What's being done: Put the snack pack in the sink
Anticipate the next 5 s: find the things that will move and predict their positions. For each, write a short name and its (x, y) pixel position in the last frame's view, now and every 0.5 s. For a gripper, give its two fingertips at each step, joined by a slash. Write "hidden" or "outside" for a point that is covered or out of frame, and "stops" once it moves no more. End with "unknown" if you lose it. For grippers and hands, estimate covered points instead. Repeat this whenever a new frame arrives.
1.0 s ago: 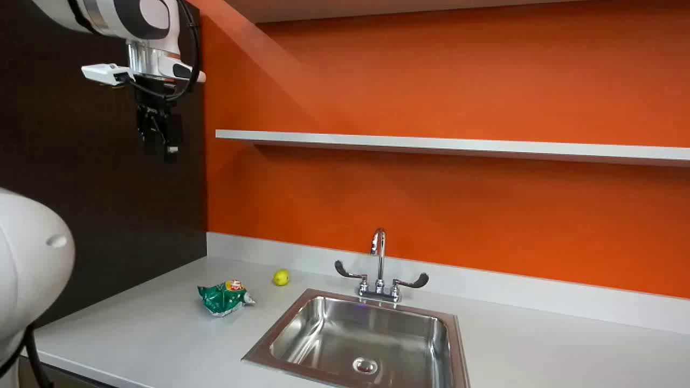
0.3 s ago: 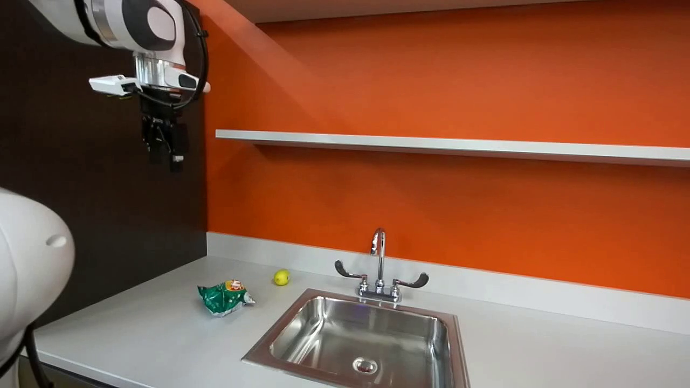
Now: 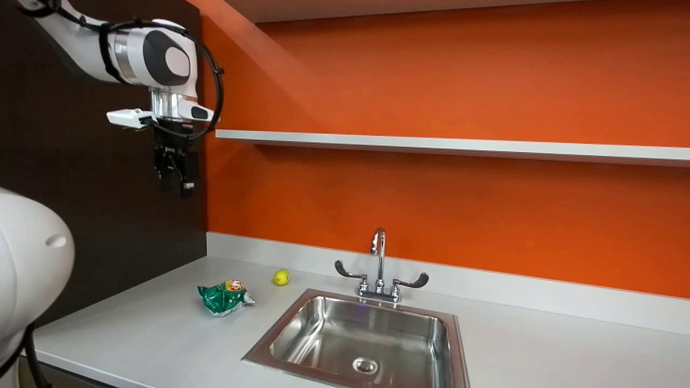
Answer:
green snack bag: (224, 297) (224, 297) (224, 297) (224, 297) (224, 297) (224, 297) (224, 297) (224, 298) (226, 298) (227, 296) (233, 280)
gripper: (189, 198)/(169, 191) (203, 235)/(184, 226) (210, 262)/(191, 252) (215, 276)/(195, 266) (224, 282)/(205, 272) (234, 287)/(216, 278) (236, 292)/(218, 282) (236, 295)/(219, 286) (231, 297)/(224, 292) (230, 291)/(229, 291) (233, 278)/(233, 278)

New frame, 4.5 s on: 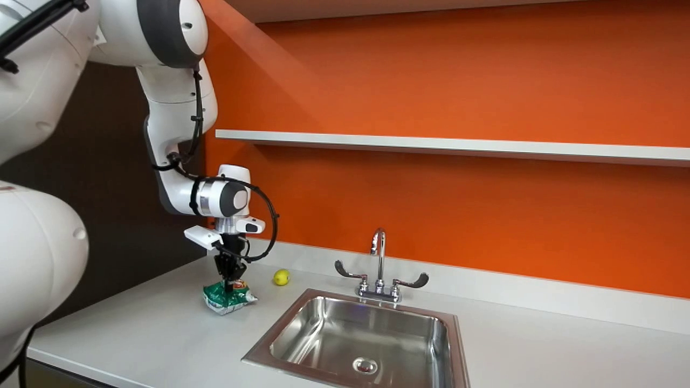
green snack bag: (227, 296) (233, 279) (239, 261) (264, 262) (293, 266) (309, 292) (314, 323) (320, 343) (326, 354) stops
gripper: (230, 291)/(229, 291) (233, 276)/(233, 276) (239, 255)/(239, 255) (260, 256)/(260, 256) (293, 262)/(292, 262) (312, 286)/(312, 286) (312, 317)/(312, 317) (319, 341)/(318, 341) (326, 353)/(325, 353) (329, 358)/(328, 358) (331, 349)/(322, 338)

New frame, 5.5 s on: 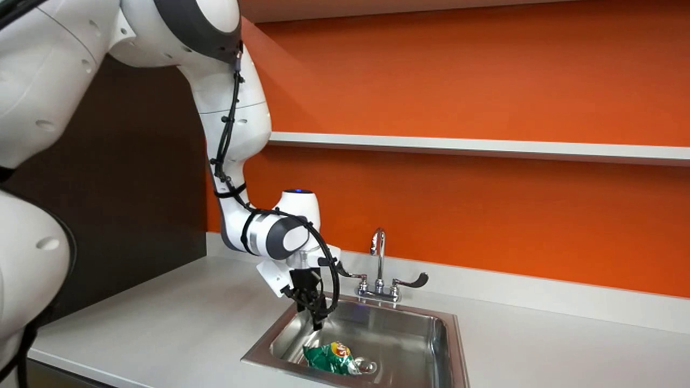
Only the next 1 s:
gripper: (319, 328)/(301, 312) (281, 316)/(258, 303) (240, 298)/(213, 288)

